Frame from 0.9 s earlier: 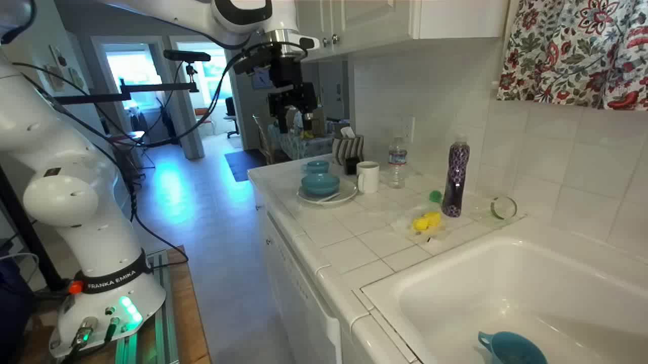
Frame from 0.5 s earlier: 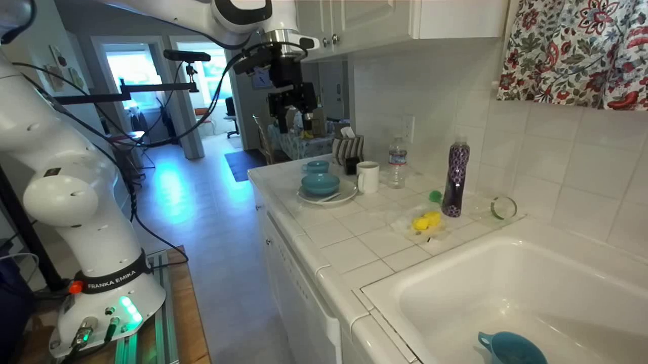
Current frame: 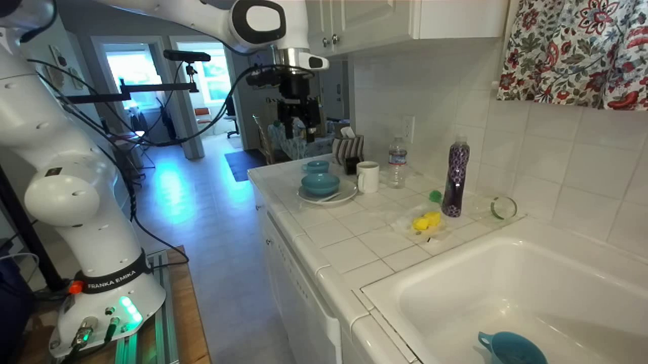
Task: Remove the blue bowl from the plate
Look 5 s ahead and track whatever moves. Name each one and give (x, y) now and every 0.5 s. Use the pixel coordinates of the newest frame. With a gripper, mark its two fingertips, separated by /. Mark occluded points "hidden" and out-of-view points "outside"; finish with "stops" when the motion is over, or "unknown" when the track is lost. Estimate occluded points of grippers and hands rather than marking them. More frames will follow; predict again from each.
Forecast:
gripper: (311, 142)/(292, 139) (326, 160)/(311, 151) (327, 178)/(313, 167) (332, 191)/(319, 179) (336, 195)/(325, 184) (337, 187)/(327, 179) (334, 182)/(324, 174) (338, 186)/(329, 177) (338, 192)/(332, 185) stops

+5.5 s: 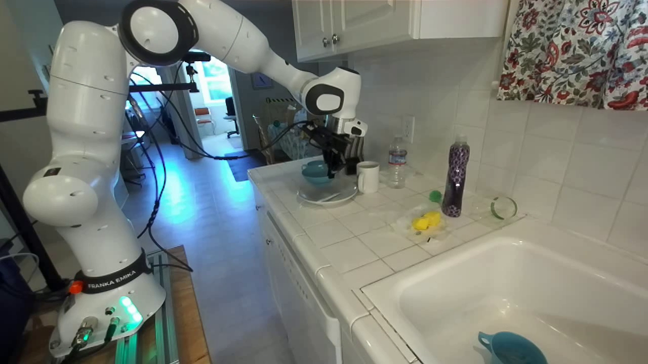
blue bowl: (319, 173) (308, 169) (297, 171) (293, 171) (290, 172) stops
gripper: (332, 178)/(331, 178) (321, 171)/(320, 171) (310, 172)/(310, 171) (309, 172)/(308, 171) (307, 174)/(307, 174) (303, 175)/(303, 175) (301, 174)/(301, 174) (303, 176)/(302, 176) (305, 176)/(301, 175) (309, 177)/(296, 171) (311, 170)/(297, 164)

